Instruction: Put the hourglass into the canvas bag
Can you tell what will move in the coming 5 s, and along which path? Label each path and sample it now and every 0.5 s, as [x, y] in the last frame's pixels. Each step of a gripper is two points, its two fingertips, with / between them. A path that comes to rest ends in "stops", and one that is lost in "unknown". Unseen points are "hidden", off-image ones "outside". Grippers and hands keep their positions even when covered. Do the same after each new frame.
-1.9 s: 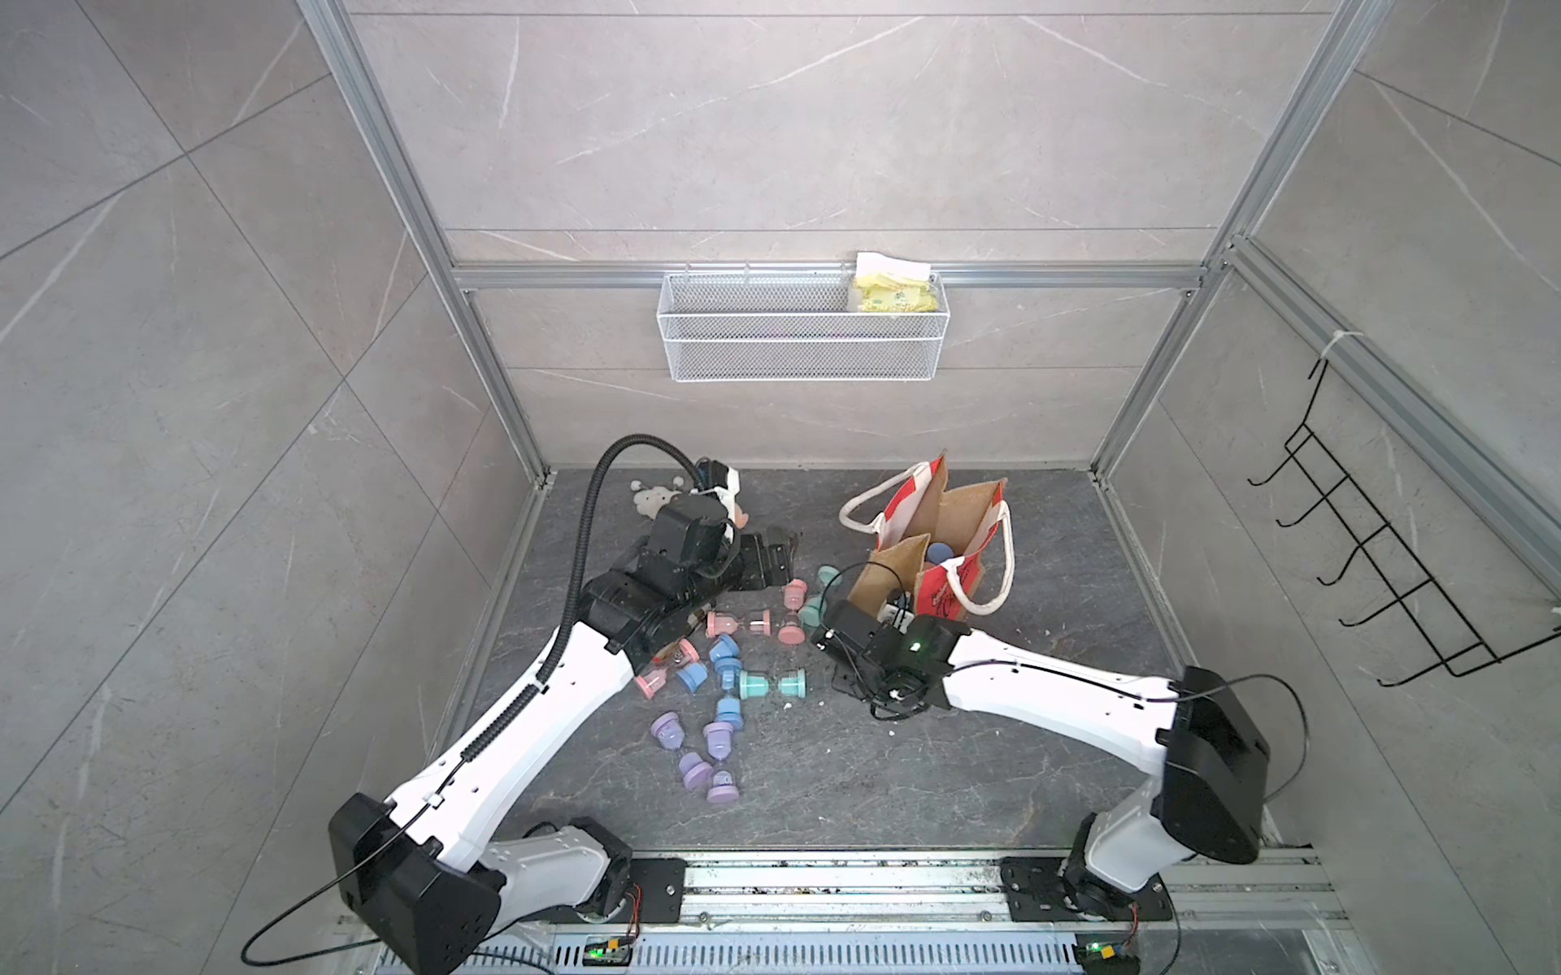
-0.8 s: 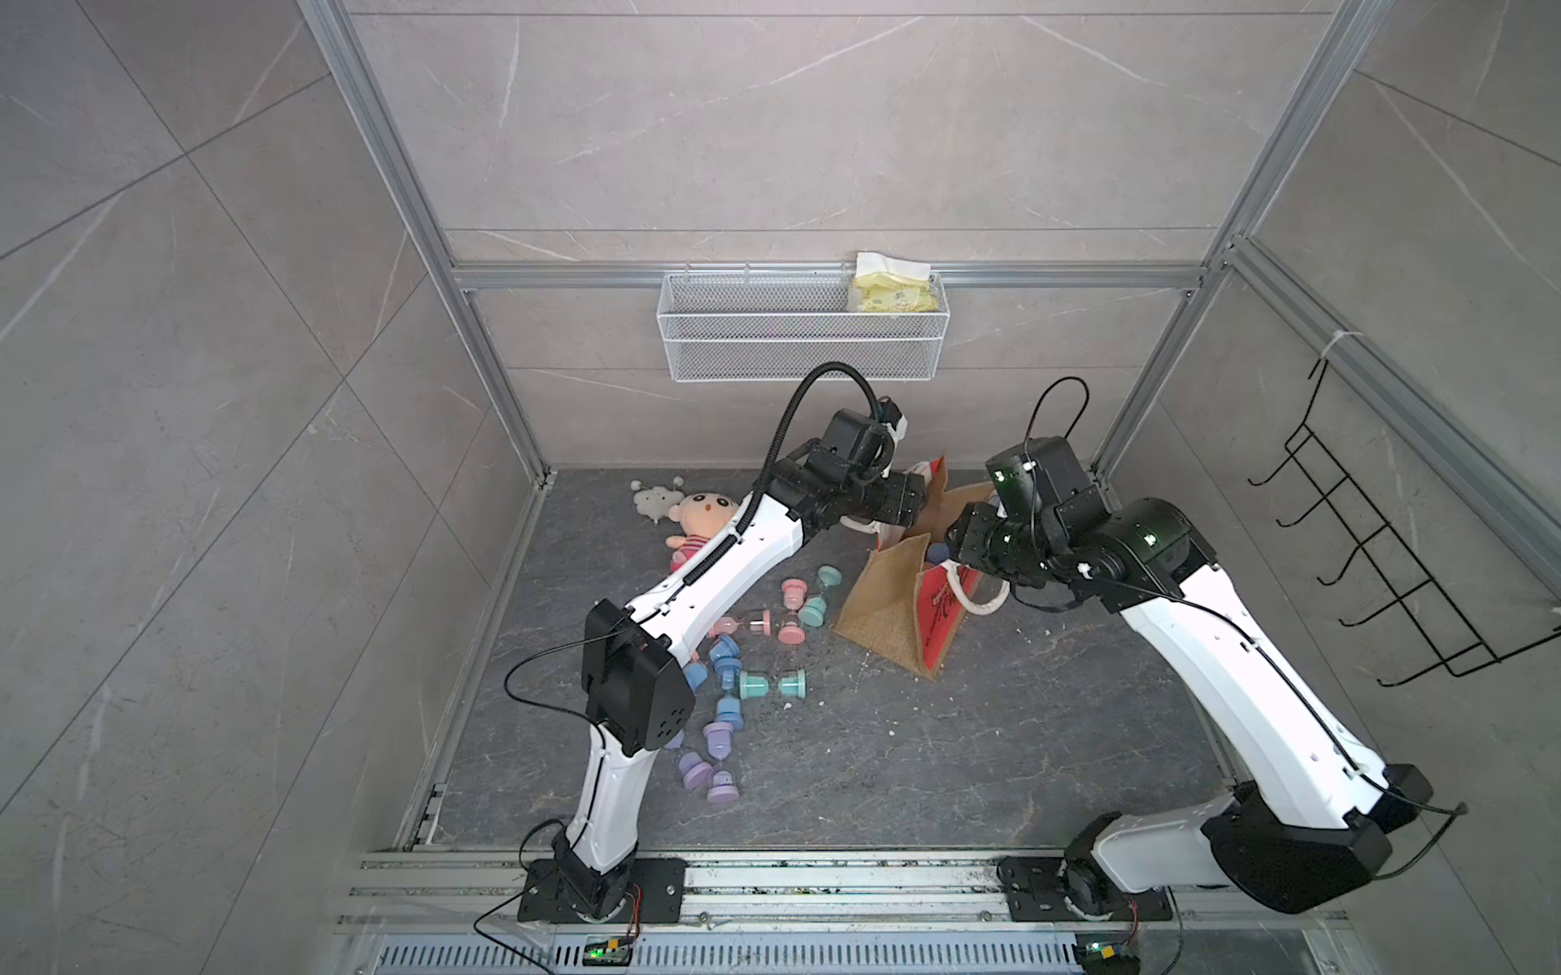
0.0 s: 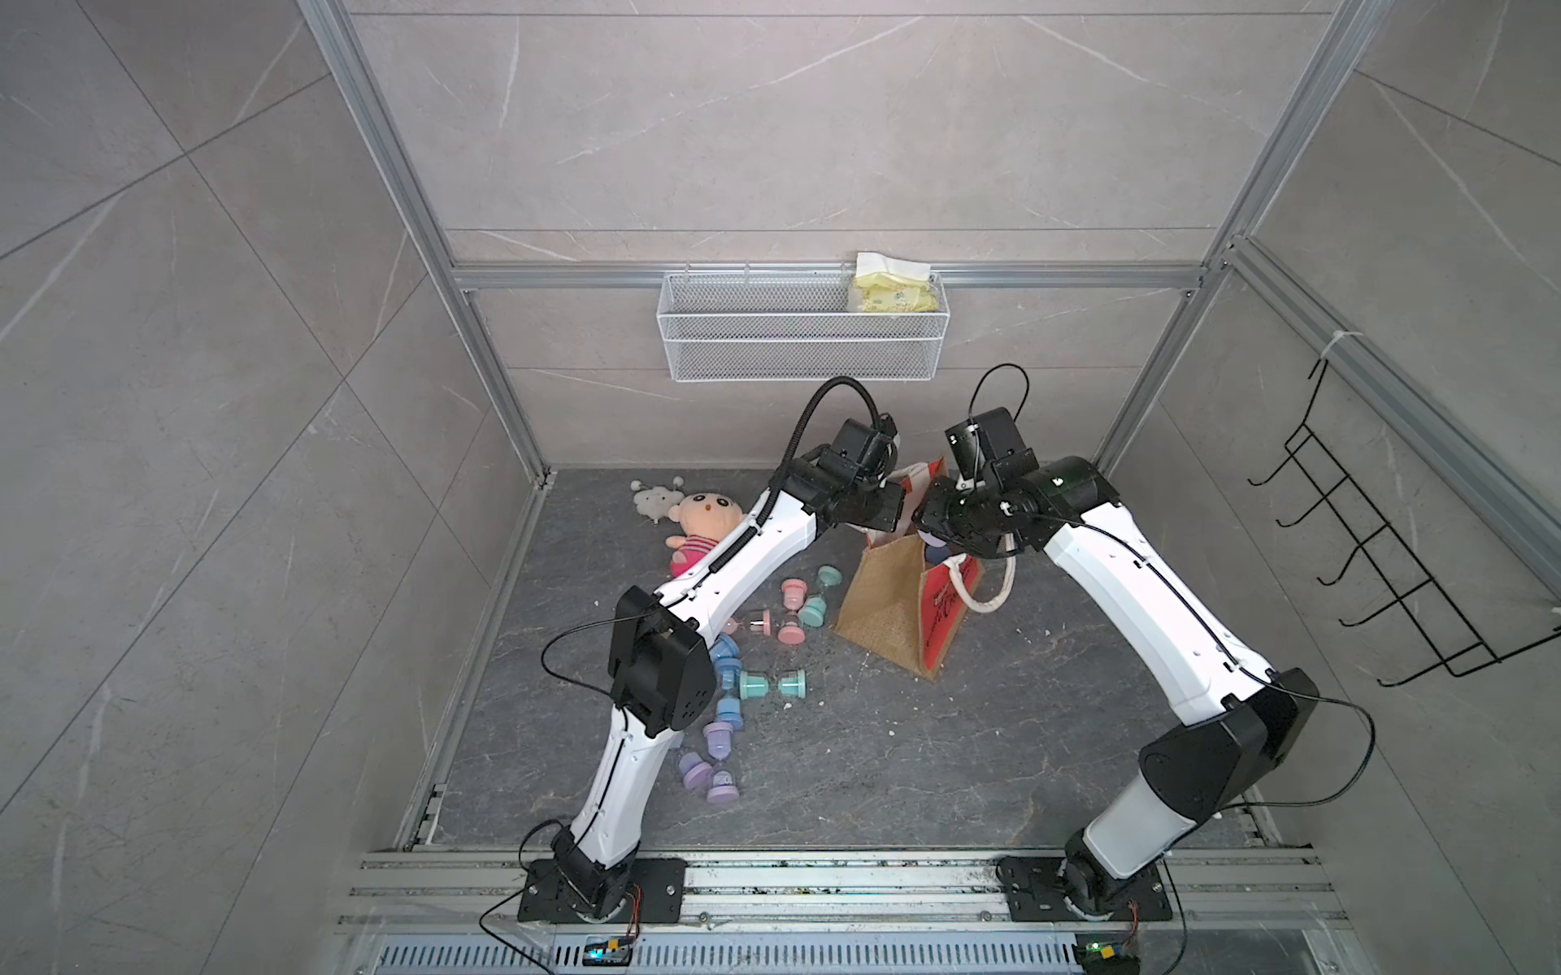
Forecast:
brown and red canvas bag: [912, 580] [902, 609] [883, 629] [883, 624] [878, 627] stops
purple hourglass: [932, 536] [924, 531] [907, 587] [946, 614] [926, 614] [915, 615] [922, 619] [924, 626] [924, 626] [916, 618] [907, 609]
blue hourglass: hidden hidden [902, 604] [900, 607] hidden hidden hidden [893, 612] hidden [876, 609] [871, 608]
robot's left gripper: [891, 508]/[893, 508] [894, 549]/[896, 549] [861, 574]/[863, 573] [849, 568]/[851, 568] [864, 573]/[866, 572] [859, 572]/[861, 571] [859, 578]/[861, 577] [838, 577]/[840, 577] [836, 580]/[837, 579] [837, 579]/[839, 578] [824, 573]/[852, 563]
robot's right gripper: [917, 516]/[945, 530] [907, 521]/[935, 533] [883, 567]/[910, 575] [926, 600]/[957, 606] [889, 610]/[919, 615] [910, 589]/[941, 596] [877, 593]/[908, 600] [926, 612]/[957, 617] [912, 615]/[943, 617] [893, 612]/[944, 615] [891, 573]/[954, 581]

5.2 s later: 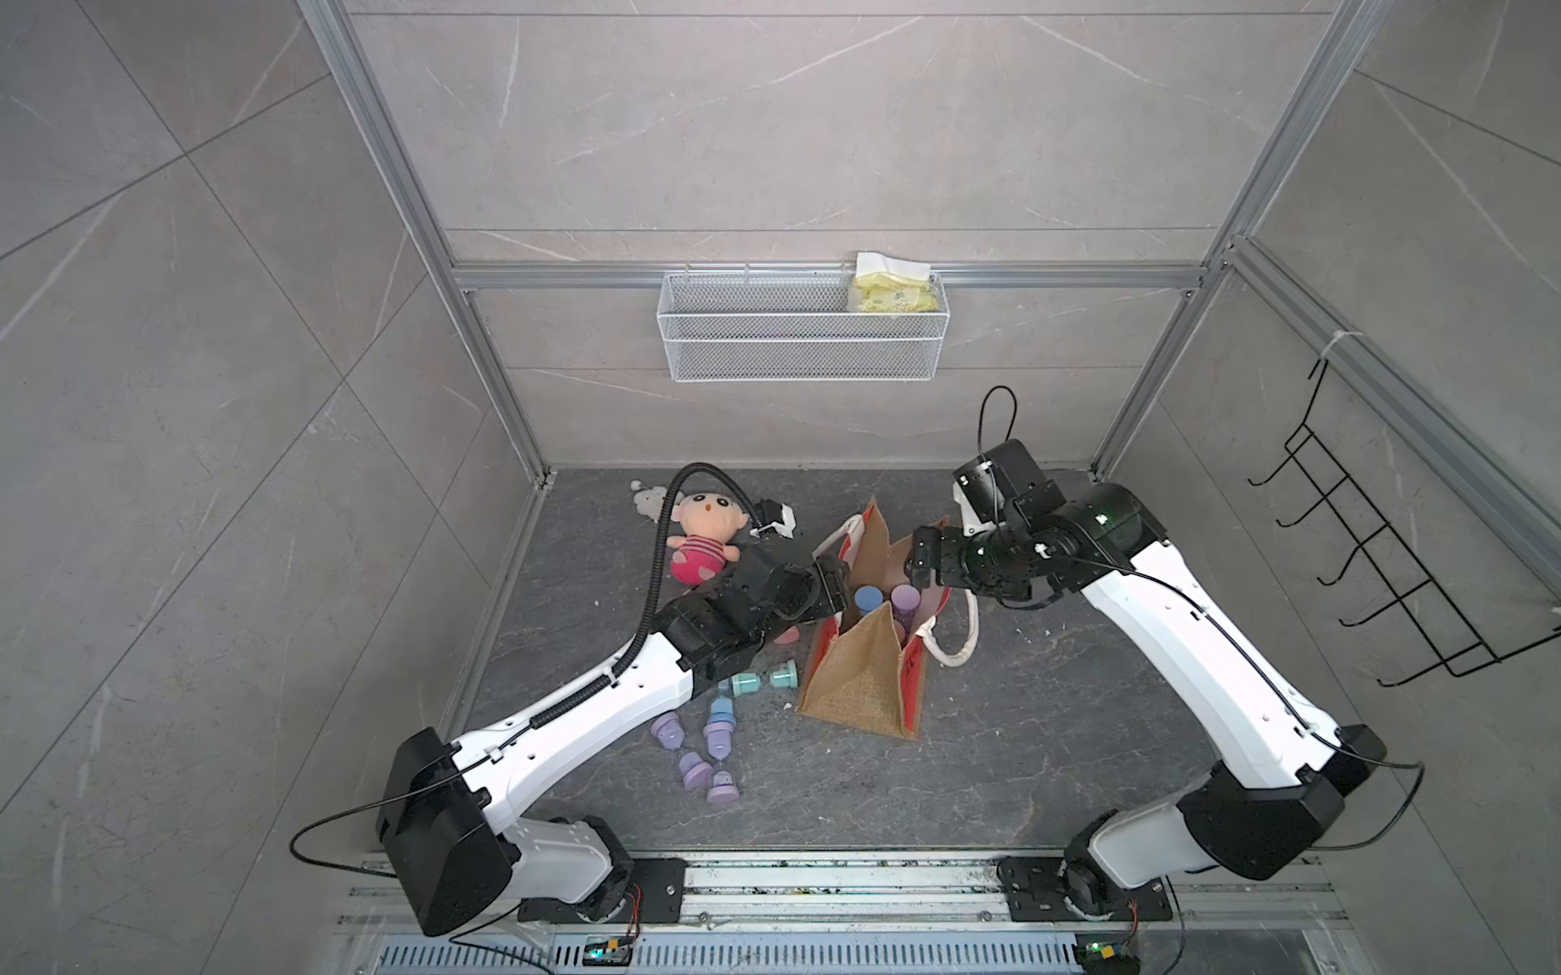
brown and red canvas bag: [871, 629] [871, 629] [890, 627] [905, 631] stops
purple hourglass: [719, 763] [719, 763] [719, 763] [719, 763] [719, 763] [728, 758] [750, 717] [783, 627] [896, 558] [896, 590] [888, 615]
blue hourglass: [868, 607] [868, 607] [879, 614] [895, 619] [900, 621] [900, 622] [900, 622] [900, 622] [900, 622] [900, 622] hidden
robot's left gripper: [804, 579]/[846, 568] [727, 630]/[776, 622] [724, 709]/[765, 708] [701, 748]/[743, 745] [704, 744]/[742, 739] [721, 739]/[747, 734] [725, 729]/[751, 723] [762, 602]/[792, 598] [893, 515]/[921, 513] [890, 546]/[917, 544] [888, 567]/[915, 574]
robot's right gripper: [907, 570]/[975, 578] [912, 602]/[950, 611] [945, 599]/[947, 599] [958, 597]/[960, 597] [958, 603]/[960, 603] [958, 604]/[960, 604] [963, 606]/[964, 606] [961, 608]/[963, 608] [952, 608]/[953, 608] [949, 605]/[950, 605] [965, 603]/[967, 603]

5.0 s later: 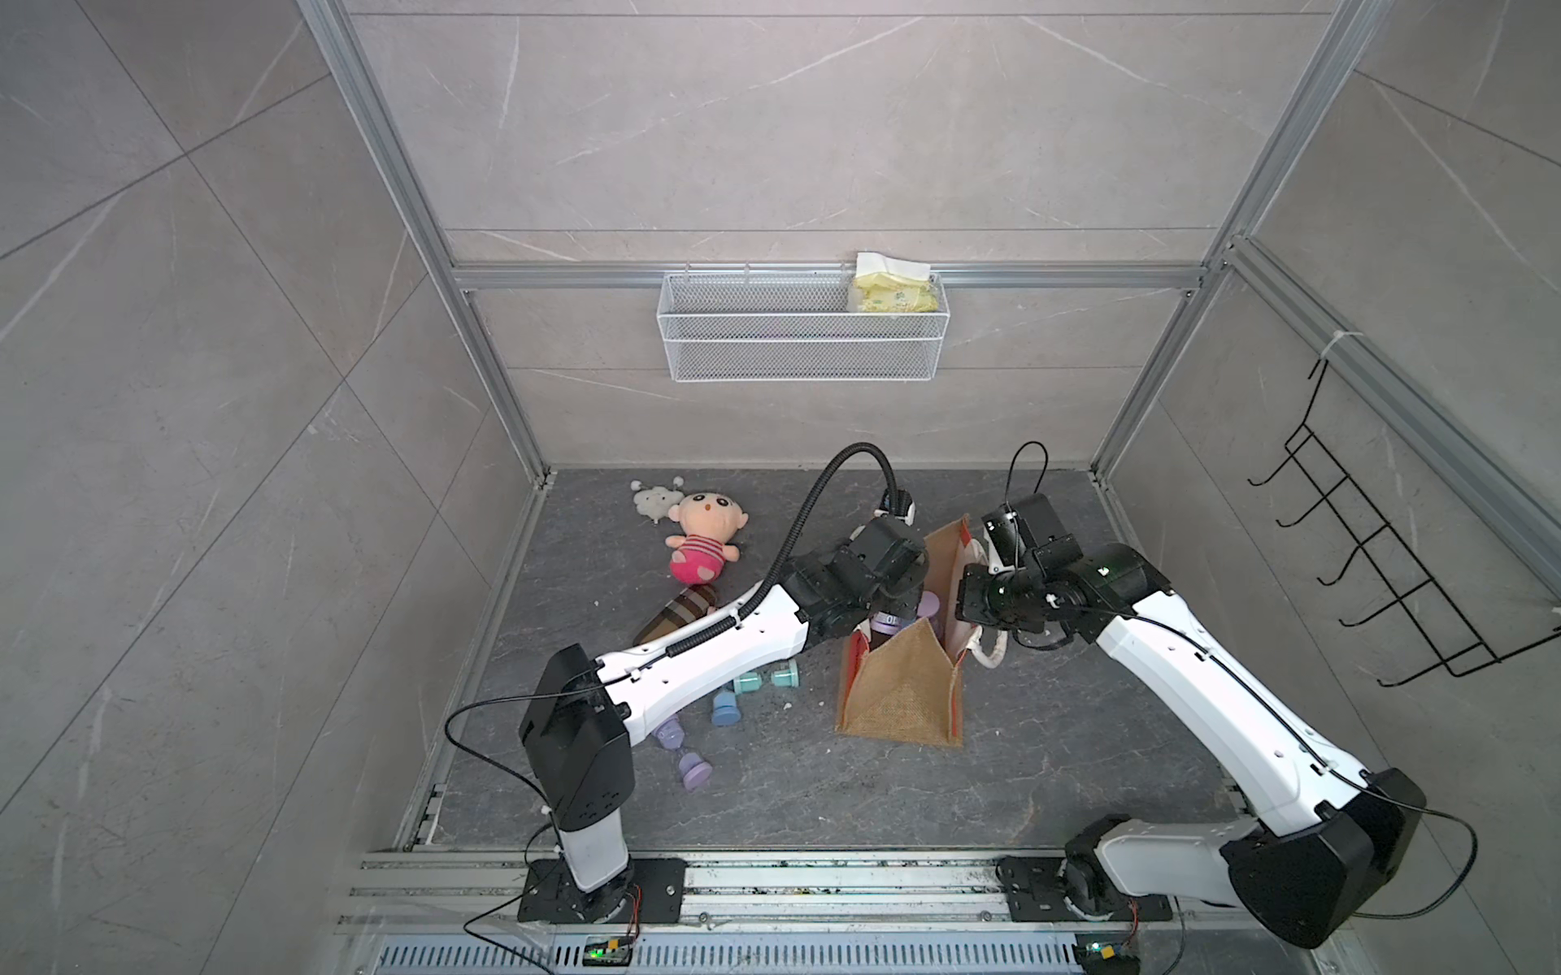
purple hourglass: [888, 617] [896, 626] hidden hidden hidden [902, 638] stops
robot's left gripper: [889, 569]/[916, 576] [908, 592]/[933, 601] [912, 595]/[937, 603] [902, 589]/[947, 604] [867, 553]/[921, 567] [768, 572]/[831, 577] [683, 683]/[734, 674] [709, 697]/[749, 688] [713, 715]/[745, 708] [715, 718]/[742, 711] [709, 690]/[737, 683]

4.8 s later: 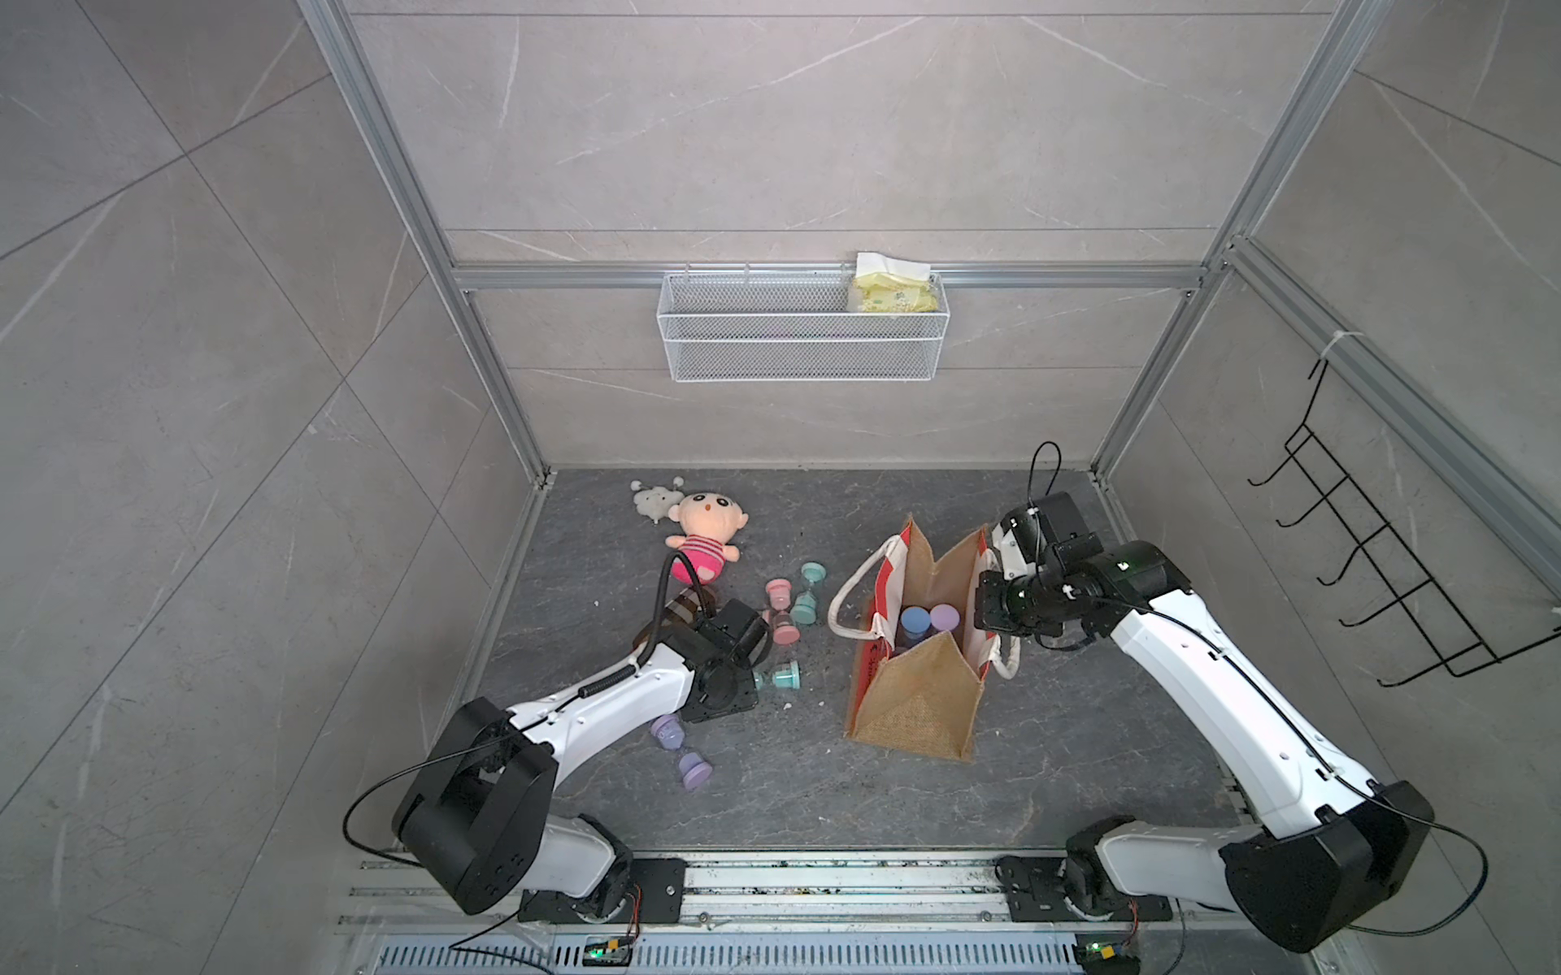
blue hourglass: hidden hidden [873, 544] [902, 568] [917, 585] [925, 596] [933, 602] [930, 606] [922, 615] [913, 622] [900, 622]
robot's left gripper: [712, 704]/[740, 696] [721, 647]/[751, 641] [843, 586]/[875, 588] [910, 585]/[940, 594] [881, 621]/[907, 635] [896, 614]/[920, 632] [901, 633]/[924, 650] [895, 633]/[920, 649] [891, 621]/[925, 642] [868, 575]/[921, 601] [742, 603]/[811, 606]

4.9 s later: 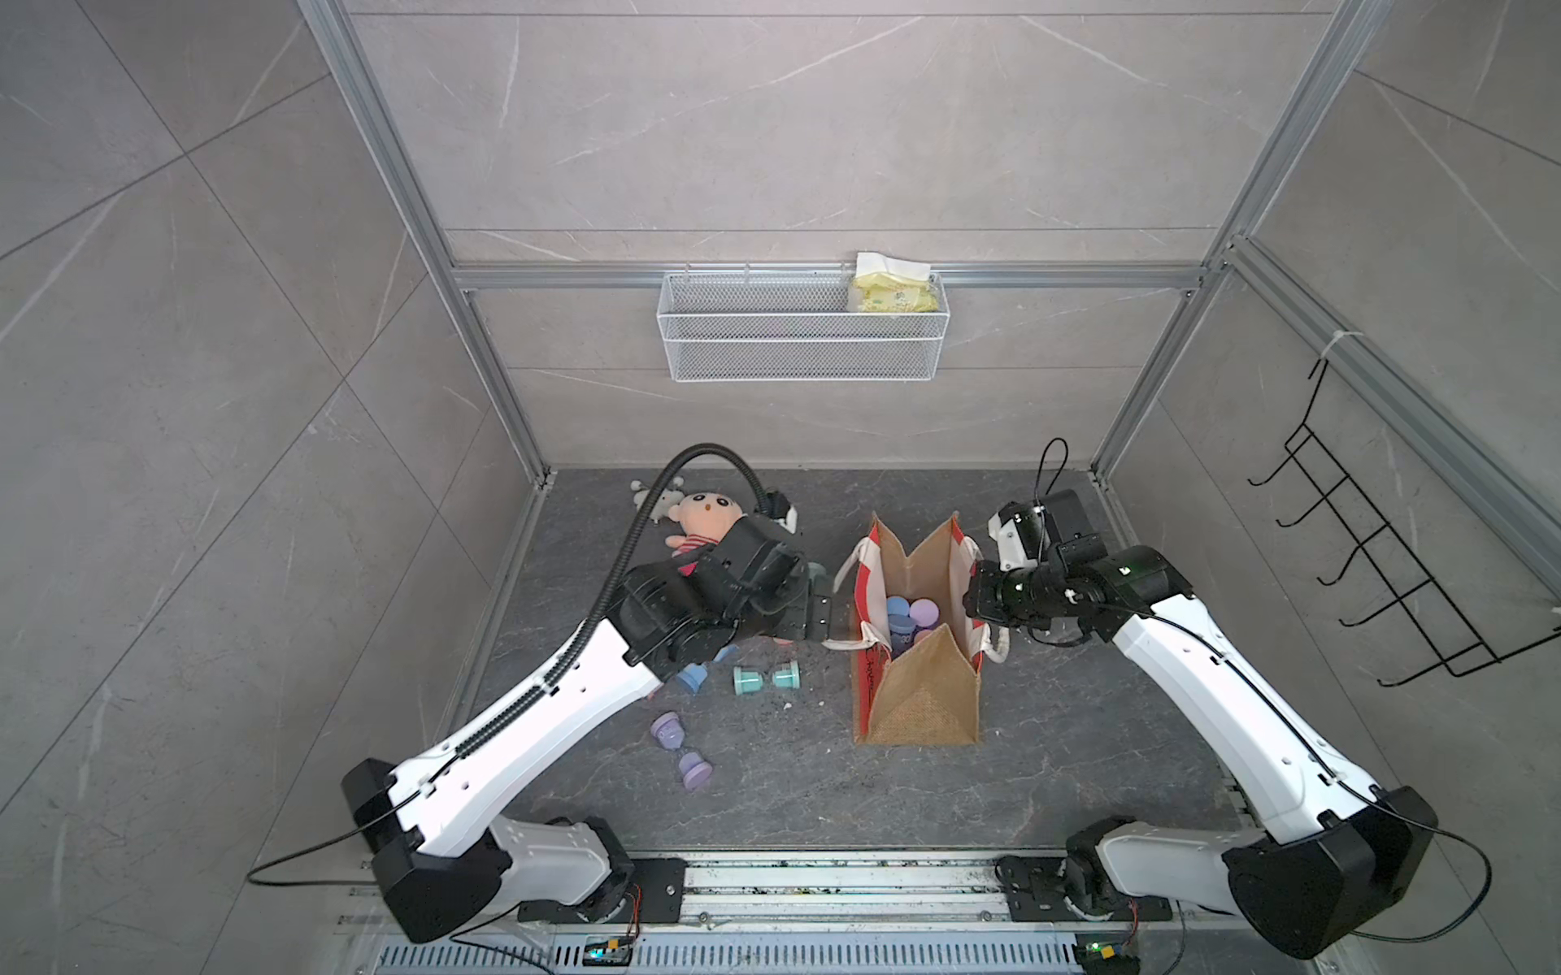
robot's left gripper: [762, 591]/[831, 599] [721, 684]/[783, 665] [737, 671]/[797, 658] [764, 679]/[818, 653] [768, 698]/[809, 658] [764, 704]/[791, 665] [758, 706]/[779, 668] [759, 701]/[772, 679] [759, 697]/[774, 680] [778, 609]/[802, 600] [896, 529]/[921, 525]

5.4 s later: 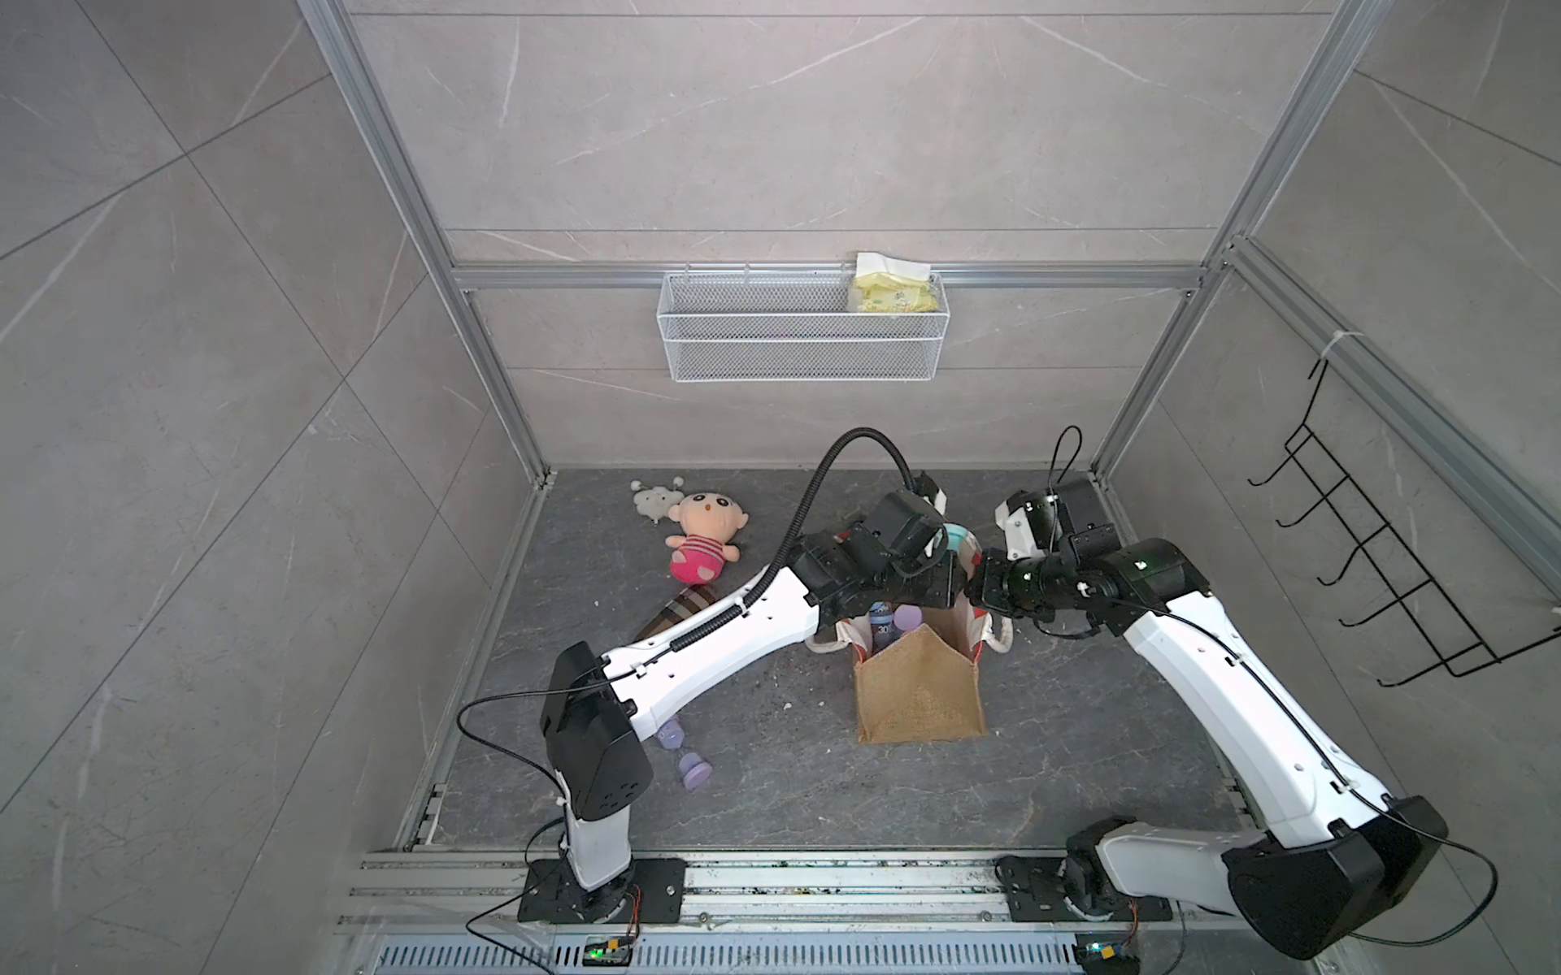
teal hourglass: [949, 546] [928, 580] [904, 601] [900, 598] [905, 603] [908, 605] [910, 607] [914, 610] stops
robot's left gripper: [939, 577]/[965, 579] [911, 591]/[935, 593] [904, 581]/[928, 582] [905, 568]/[930, 569] [917, 587]/[940, 590] [906, 621]/[939, 628] [898, 590]/[960, 601] [835, 547]/[904, 557] [753, 607]/[807, 607] [764, 611]/[798, 607] [774, 616]/[804, 611]

